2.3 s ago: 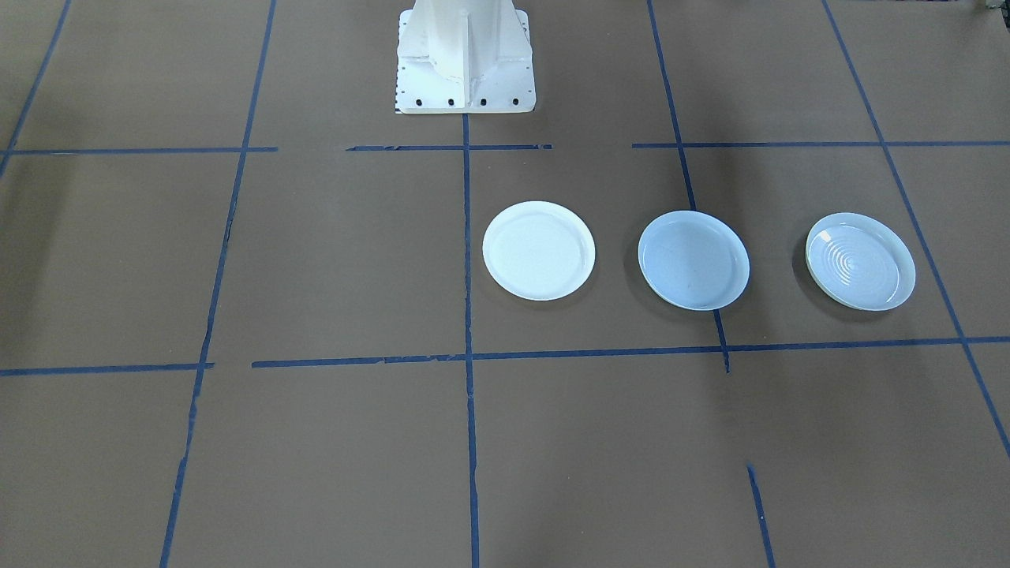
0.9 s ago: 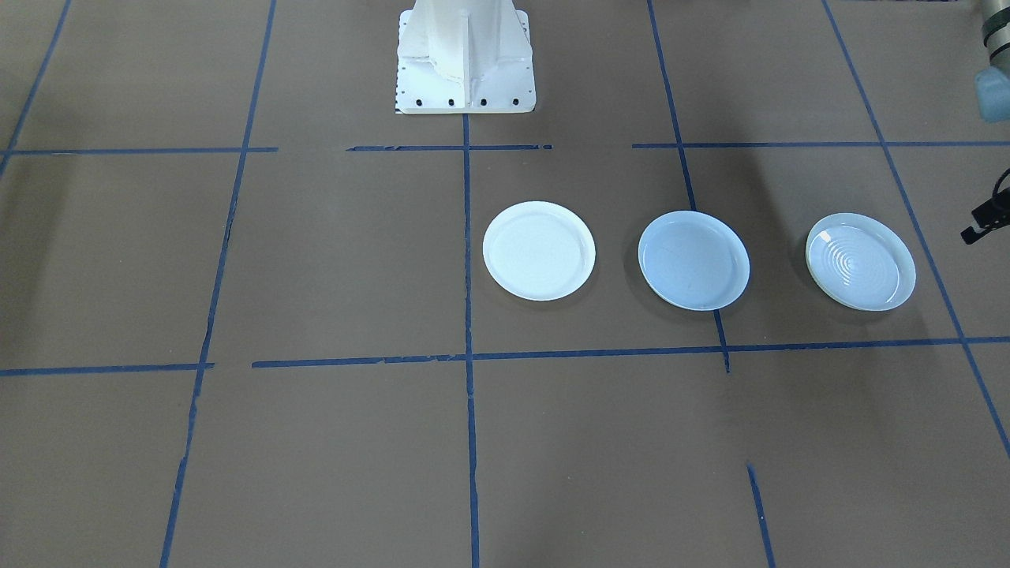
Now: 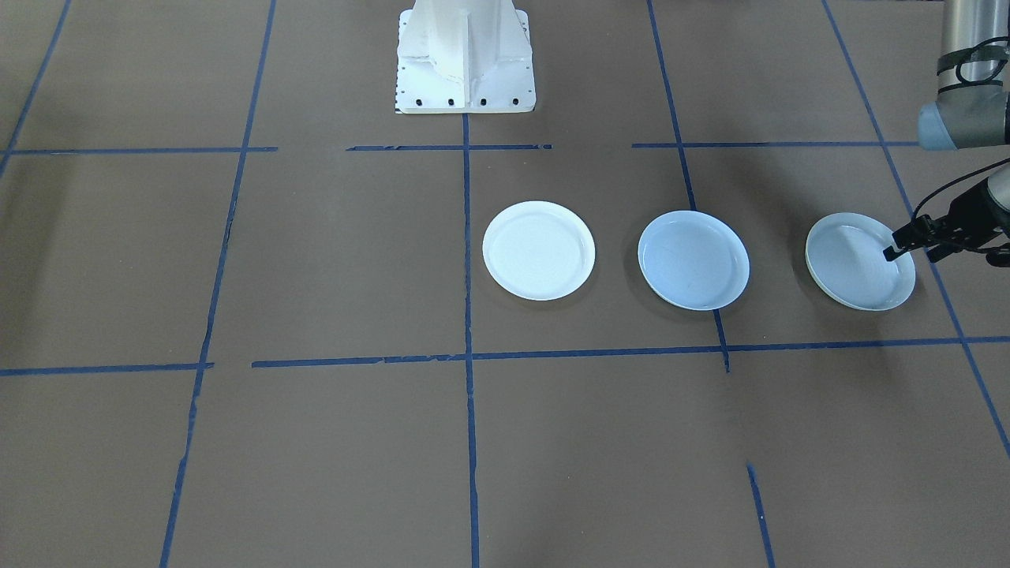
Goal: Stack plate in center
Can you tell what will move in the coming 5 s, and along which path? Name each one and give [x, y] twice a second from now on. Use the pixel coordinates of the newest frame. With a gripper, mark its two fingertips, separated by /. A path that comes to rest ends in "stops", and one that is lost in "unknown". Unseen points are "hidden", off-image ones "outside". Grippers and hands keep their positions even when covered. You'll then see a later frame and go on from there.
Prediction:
light blue plate: [860, 262] [846, 253] [832, 243] [817, 239] [791, 248] [731, 257] [708, 256] [698, 255] stops
black robot gripper: [887, 254]/[895, 238] [879, 248]/[885, 236] [872, 241]/[876, 234] [861, 237]/[864, 232] [835, 238]/[838, 233] [774, 245]/[777, 239] [752, 242]/[756, 236] [714, 241]/[717, 232] [653, 242]/[656, 228] [592, 244]/[595, 225] [577, 242]/[580, 225]

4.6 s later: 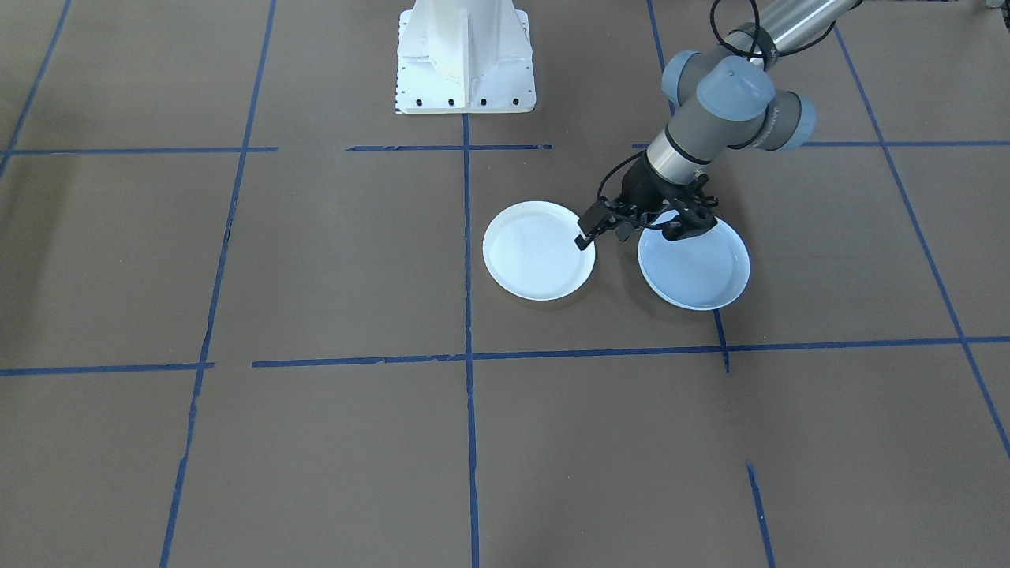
white plate: [538, 251] [538, 251] [538, 251] [539, 251] [595, 247] [651, 242] [704, 239] [700, 246] [697, 254] stops
black robot gripper: [579, 245]/[582, 224] [577, 241]/[580, 225] [575, 237]/[577, 226] [574, 234]/[576, 227] [635, 234]/[637, 228] [696, 234]/[699, 228] [756, 234]/[759, 229] [786, 234]/[793, 223] [816, 235]/[826, 217] [836, 235]/[849, 213] outside

